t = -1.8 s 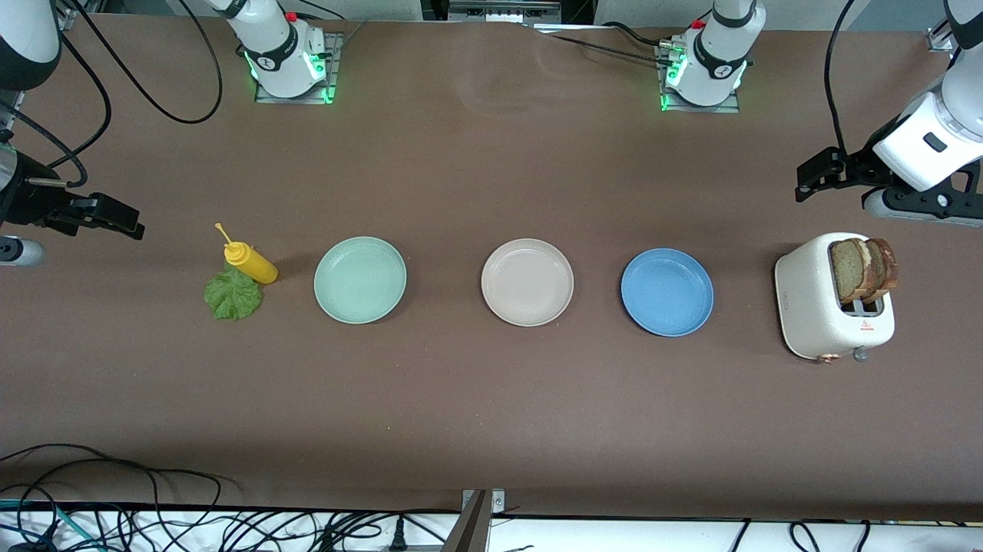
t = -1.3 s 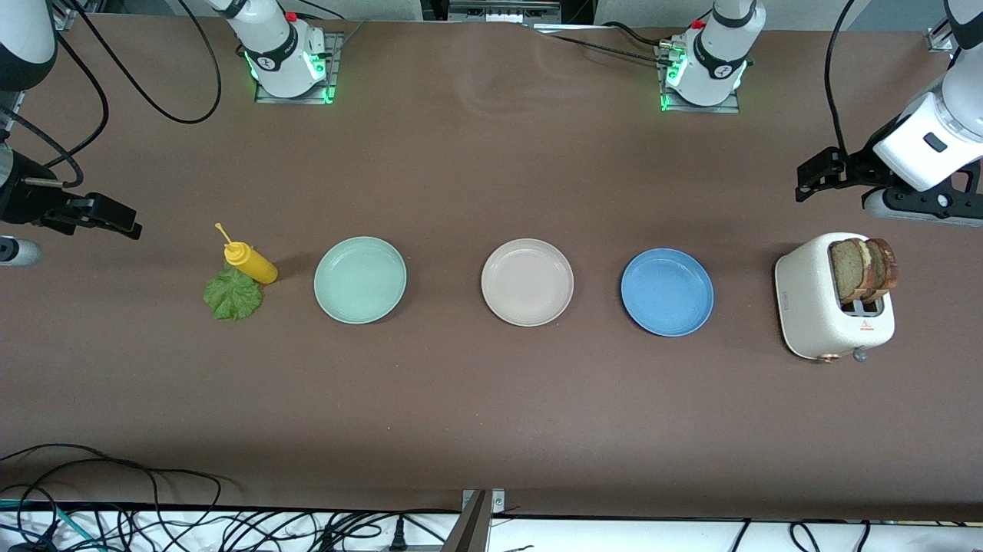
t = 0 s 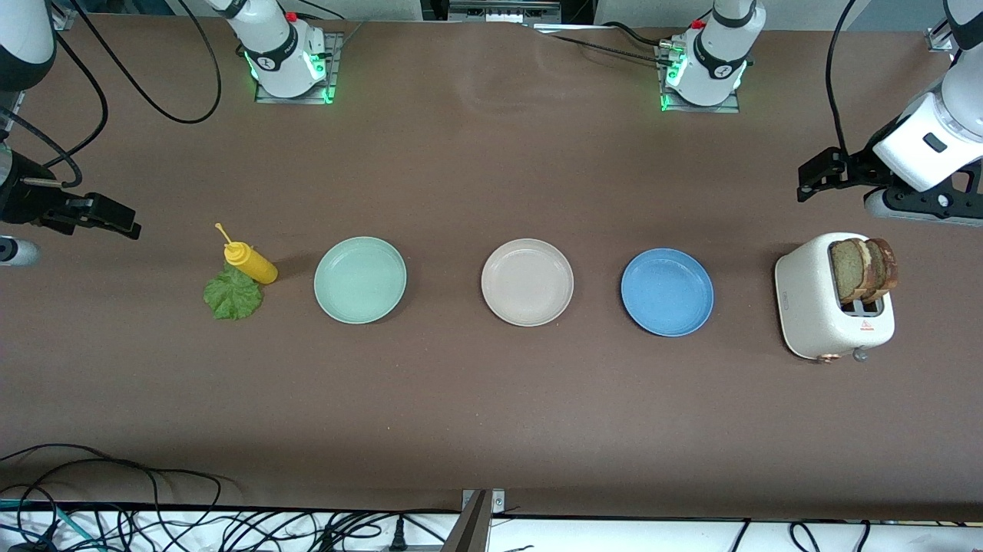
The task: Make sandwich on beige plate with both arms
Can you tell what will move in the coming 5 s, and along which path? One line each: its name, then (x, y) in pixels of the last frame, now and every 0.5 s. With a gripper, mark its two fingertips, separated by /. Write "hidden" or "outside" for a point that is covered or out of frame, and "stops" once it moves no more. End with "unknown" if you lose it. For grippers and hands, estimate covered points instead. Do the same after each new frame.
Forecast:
robot's left gripper: (801, 196)/(862, 202) (802, 196)/(863, 202) (803, 196)/(864, 202) (803, 196)/(864, 202) (802, 194)/(864, 201) (802, 194)/(863, 201) (802, 192)/(863, 199) (801, 190)/(862, 197) (801, 189)/(862, 196) (804, 190)/(865, 197) (827, 236)/(885, 237)

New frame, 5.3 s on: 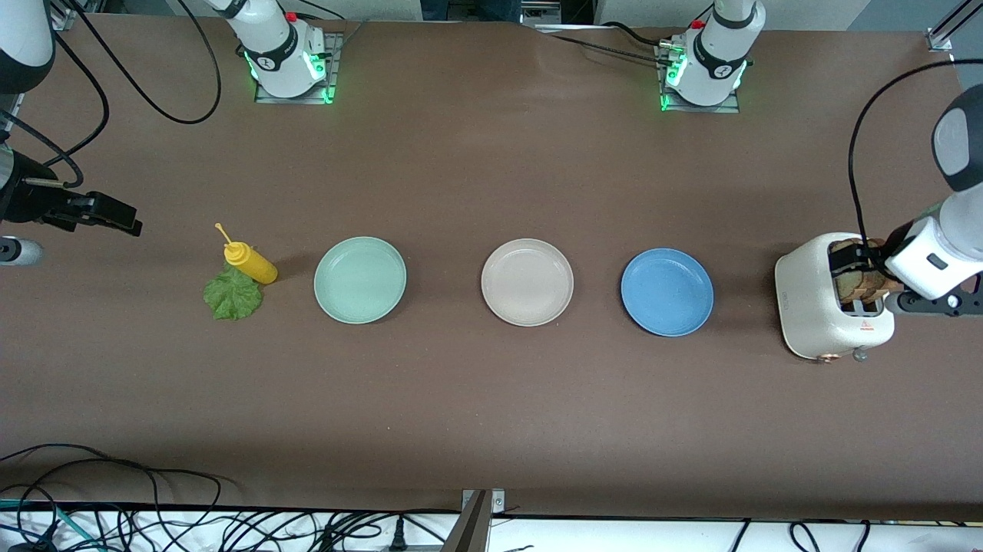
slice of bread: (852, 270) (852, 270) (852, 270) (852, 270) (851, 268) (847, 265) (709, 259) (609, 259) (560, 264) (546, 272) (533, 280)
robot's left gripper: (835, 272)/(894, 273) (829, 283)/(883, 287) (826, 275)/(876, 278) (834, 260)/(859, 261) (853, 254)/(861, 254) (865, 243)/(871, 244) (730, 237)/(736, 239) (612, 227)/(616, 229) (571, 259)/(573, 261) (562, 277)/(564, 278) (550, 271)/(551, 272)
robot's right gripper: (76, 226)/(136, 230) (70, 225)/(129, 230) (73, 227)/(132, 232) (94, 251)/(149, 257) (98, 297)/(151, 305) (133, 307)/(177, 311) (151, 300)/(193, 296) (162, 288)/(201, 282) (176, 291)/(214, 283) (183, 296)/(220, 288) (194, 300)/(229, 293)

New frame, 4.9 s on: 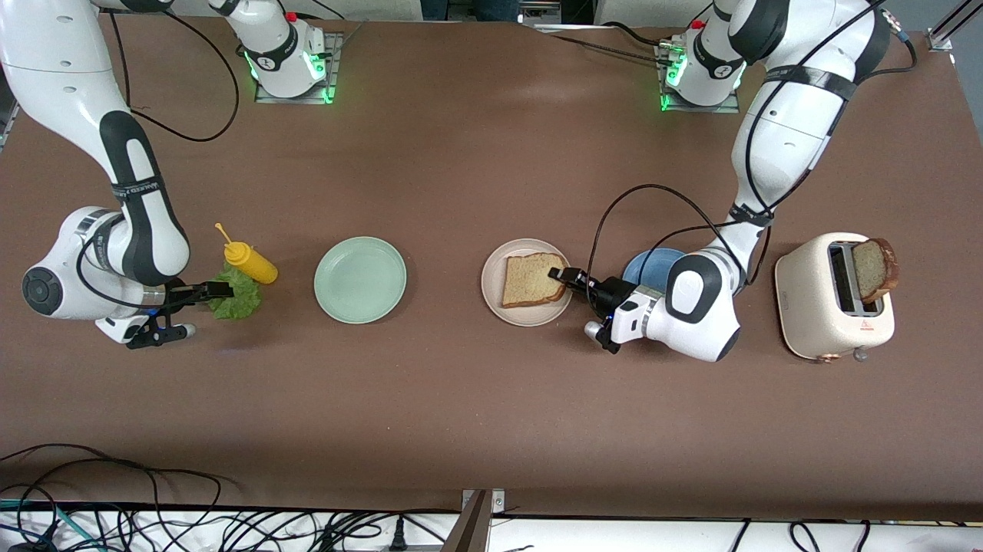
green lettuce leaf: (232, 294) (232, 294) (219, 294) (186, 294) (154, 294) (201, 294) (262, 293) (335, 300) (438, 325) (513, 323) (537, 301)
robot's left gripper: (550, 271)/(551, 273) (548, 265)/(557, 276) (580, 267)/(605, 288) (637, 262)/(675, 287) (707, 246)/(758, 272) (763, 234)/(824, 256) (790, 239)/(854, 259) stops
robot's right gripper: (192, 300)/(228, 293) (201, 299)/(232, 292) (211, 297)/(217, 295) (187, 314)/(190, 313) (141, 306)/(142, 305) (110, 273)/(112, 273) (197, 264)/(199, 265) (317, 298)/(318, 299) (414, 316)/(415, 318) (490, 313)/(491, 315) (524, 291)/(525, 293)

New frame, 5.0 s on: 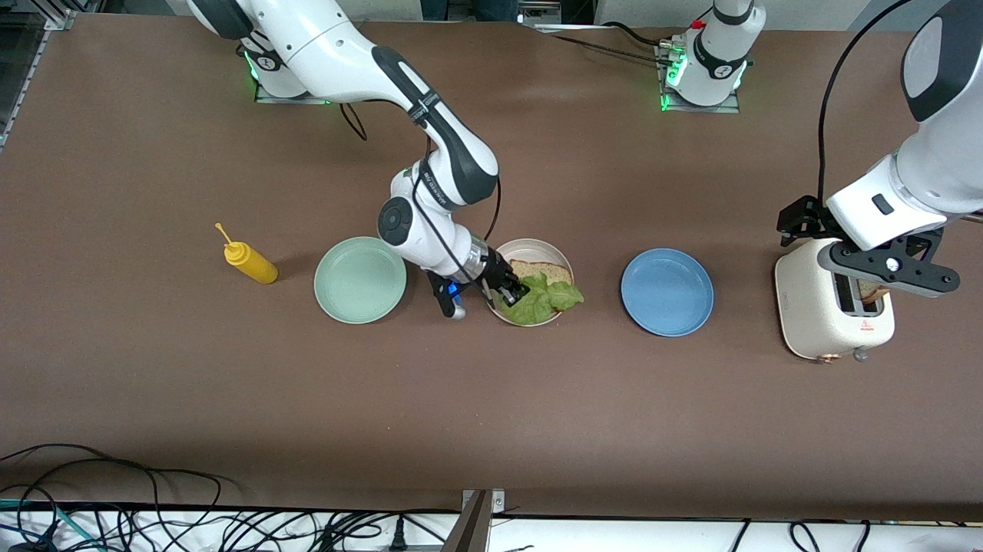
robot's right gripper: (524, 290)/(525, 291) (513, 286)/(514, 288) (514, 289)/(515, 291) (512, 287)/(514, 290) (506, 277)/(518, 299) (499, 282)/(514, 315) (390, 274)/(419, 307) (253, 266)/(301, 278) (152, 276)/(206, 269) (130, 285)/(170, 260) (152, 302)/(177, 265)

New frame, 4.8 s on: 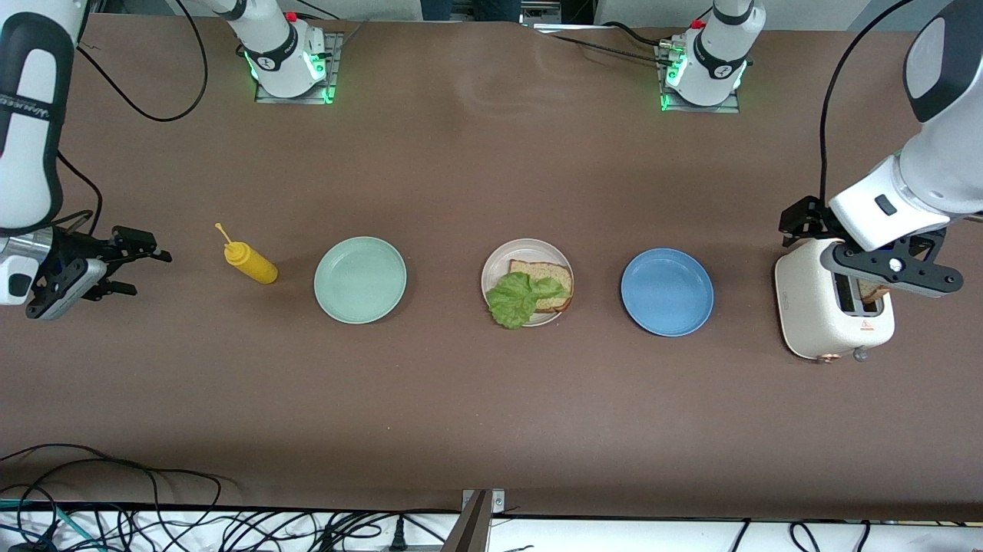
yellow mustard bottle: (250, 262) (250, 262) (250, 262) (250, 262) (250, 262) (250, 262) (250, 262) (250, 263) (254, 269) (304, 283) (353, 296)
robot's right gripper: (135, 289)/(168, 259) (170, 308)/(191, 270) (186, 300)/(199, 260) (207, 294)/(215, 253) (223, 292)/(229, 252) (242, 288)/(246, 249) (247, 284)/(250, 245) (260, 286)/(262, 247) (274, 292)/(277, 262) (287, 313)/(288, 306) (317, 328)/(319, 320)

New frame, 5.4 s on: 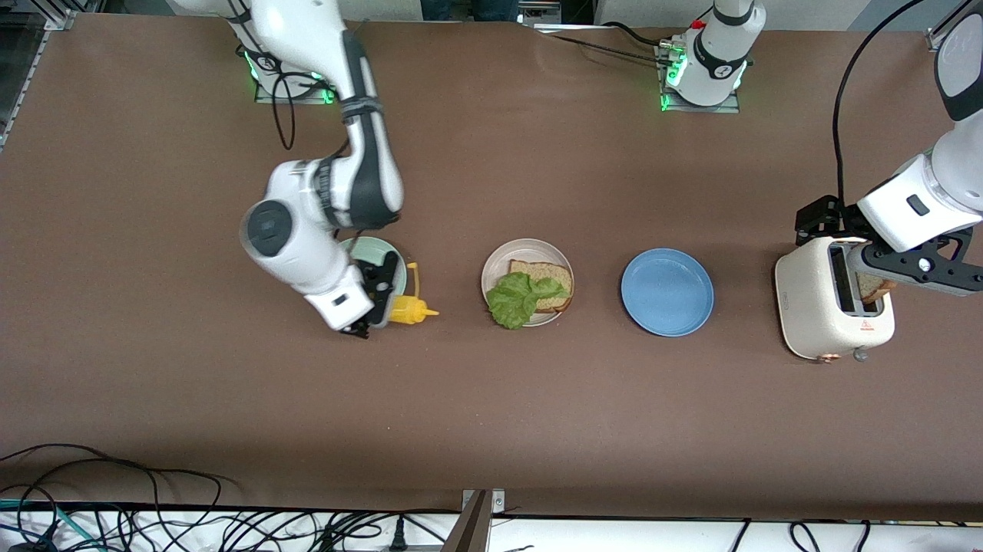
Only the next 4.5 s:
slice of bread: (875, 270) (875, 270) (875, 270) (875, 270) (875, 270) (875, 270) (875, 270) (877, 269) (887, 251) (831, 245)
yellow mustard bottle: (396, 308) (435, 293) (451, 284) (451, 280) (437, 283) (415, 289) (341, 294) (246, 281) (201, 265) (203, 261)
robot's left gripper: (800, 239)/(864, 254) (802, 239)/(866, 254) (821, 239)/(885, 251) (833, 236)/(896, 247) (847, 255)/(903, 263) (863, 264)/(917, 271) (864, 262)/(912, 267) (874, 262)/(889, 264) (912, 231)/(918, 231) (831, 221)/(836, 223)
robot's right gripper: (375, 316)/(377, 309) (420, 299)/(424, 293) (425, 289)/(427, 284) (424, 287)/(425, 283) (422, 287)/(423, 286) (394, 291)/(394, 289) (321, 294)/(322, 292) (246, 281)/(246, 279) (227, 267)/(228, 265) (241, 267)/(241, 265)

